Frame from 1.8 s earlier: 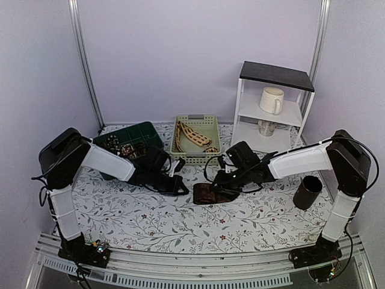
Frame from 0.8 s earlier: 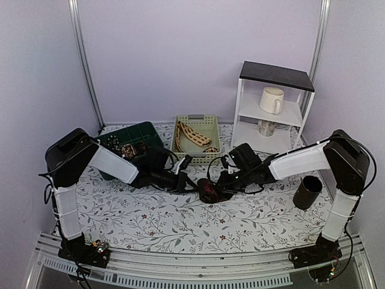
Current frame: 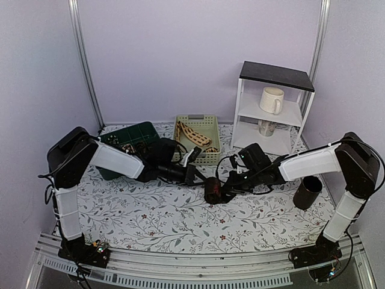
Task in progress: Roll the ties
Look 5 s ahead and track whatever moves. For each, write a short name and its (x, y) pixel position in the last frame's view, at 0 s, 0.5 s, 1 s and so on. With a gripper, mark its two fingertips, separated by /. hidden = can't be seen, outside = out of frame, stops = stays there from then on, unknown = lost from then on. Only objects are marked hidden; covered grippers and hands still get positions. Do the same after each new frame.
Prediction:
dark red patterned tie: (217, 191) (220, 192) (222, 193) (223, 193) (222, 193) (215, 194) (208, 196) (207, 196) (209, 195) stops
robot's left gripper: (208, 183)/(208, 183) (212, 182)/(212, 182) (216, 182)/(216, 182) (214, 180)/(214, 180) (203, 178)/(208, 177) (182, 181)/(191, 179) (183, 192)/(193, 190) (191, 197)/(200, 192) (202, 202)/(210, 195) stops
robot's right gripper: (223, 188)/(225, 188) (222, 184)/(226, 185) (218, 184)/(226, 188) (224, 188)/(229, 189) (229, 188)/(234, 190) (222, 190)/(226, 192) (212, 192)/(216, 193) (213, 192)/(217, 192) (219, 198)/(222, 198) (222, 196)/(226, 197) (215, 185)/(220, 187)

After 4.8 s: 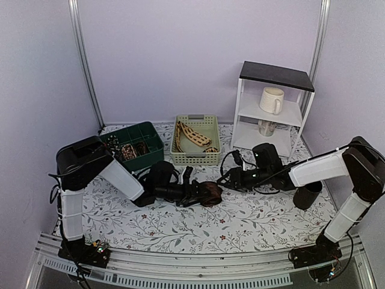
dark red patterned tie: (211, 194) (210, 194) (209, 195) (209, 197) (217, 212) (218, 219) (221, 221) (224, 221) (224, 220) (222, 218) (220, 215)
robot's left gripper: (203, 199)/(210, 194) (202, 198)/(209, 191) (204, 198)/(209, 193) (205, 198)/(208, 198) (214, 215)/(217, 220) (214, 220)/(218, 228) (217, 220)/(221, 229) (216, 219)/(222, 229) (217, 219)/(221, 229) (214, 218)/(219, 227) (212, 214)/(218, 224)
robot's right gripper: (217, 182)/(224, 185) (215, 190)/(219, 191) (215, 192)/(218, 192) (221, 196)/(225, 196) (232, 188)/(237, 189) (226, 205)/(232, 205) (214, 197)/(222, 196) (220, 206)/(226, 204) (220, 199)/(228, 191) (231, 214)/(232, 196) (222, 194)/(235, 193)

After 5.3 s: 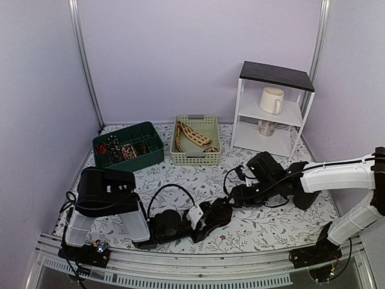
robot's left gripper: (211, 213)/(219, 225) (211, 213)/(220, 229) (212, 214)/(221, 232) (210, 212)/(220, 229) (212, 209)/(222, 227) (219, 204)/(229, 221) (218, 207)/(226, 222) (220, 209)/(226, 222) (220, 210)/(227, 220) (215, 208)/(226, 222) (211, 205)/(224, 220)
robot's right gripper: (226, 203)/(239, 203) (226, 207)/(235, 206) (225, 207)/(234, 206) (225, 207)/(234, 206) (225, 207)/(234, 206) (225, 207)/(234, 206) (226, 205)/(235, 204) (229, 204)/(238, 206) (226, 207)/(232, 208) (223, 206)/(228, 207) (223, 207)/(228, 206)

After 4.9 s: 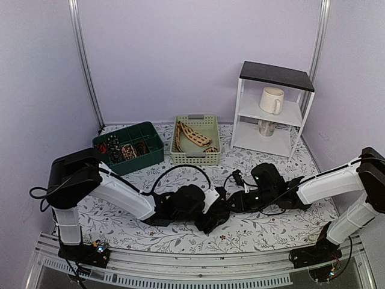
dark red patterned tie: (218, 214) (219, 214) (220, 214) (222, 214) (222, 212) (222, 211) (221, 210) (222, 210) (222, 207) (215, 199) (196, 182)
robot's left gripper: (211, 205)/(223, 220) (211, 203)/(223, 218) (216, 201)/(227, 218) (218, 206)/(226, 224) (219, 200)/(227, 219) (219, 199)/(226, 220) (219, 198)/(225, 217) (221, 201)/(225, 217) (221, 204)/(223, 215) (220, 204)/(222, 211) (199, 178)/(204, 183)
robot's right gripper: (223, 207)/(228, 206) (222, 200)/(231, 200) (237, 194)/(246, 196) (246, 189)/(255, 191) (248, 191)/(258, 193) (248, 190)/(258, 193) (248, 190)/(258, 193) (249, 191)/(258, 194) (249, 192)/(259, 194) (249, 191)/(259, 194) (252, 186)/(262, 188)

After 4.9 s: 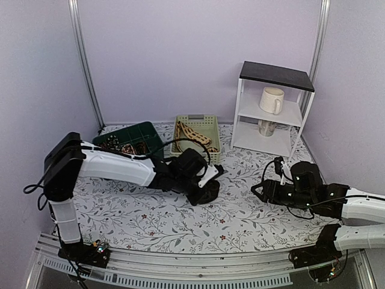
dark red patterned tie: (208, 191) (145, 141) (101, 141) (101, 151) (103, 157) (103, 157) (102, 158) (102, 159) stops
robot's left gripper: (205, 191)/(209, 197) (149, 140)/(156, 140) (98, 142)/(104, 140) (102, 153)/(108, 151) (105, 158)/(109, 155) (102, 159)/(107, 156) (98, 159)/(103, 157) (102, 162)/(107, 160) (105, 166)/(111, 164) (104, 166)/(111, 163) (101, 163)/(112, 160)
robot's right gripper: (252, 189)/(262, 191) (255, 177)/(265, 181) (255, 169)/(266, 172) (252, 169)/(263, 172) stops

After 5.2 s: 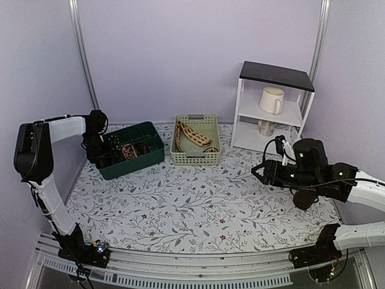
robot's left gripper: (100, 163)/(112, 160) (101, 165)/(114, 161) (101, 164)/(115, 160) (97, 161)/(111, 158) (94, 157)/(106, 154) (95, 154)/(102, 152) (96, 160)/(99, 159) (99, 165)/(100, 165) (97, 155)/(100, 155) (102, 165)/(102, 165) (100, 158)/(100, 158)

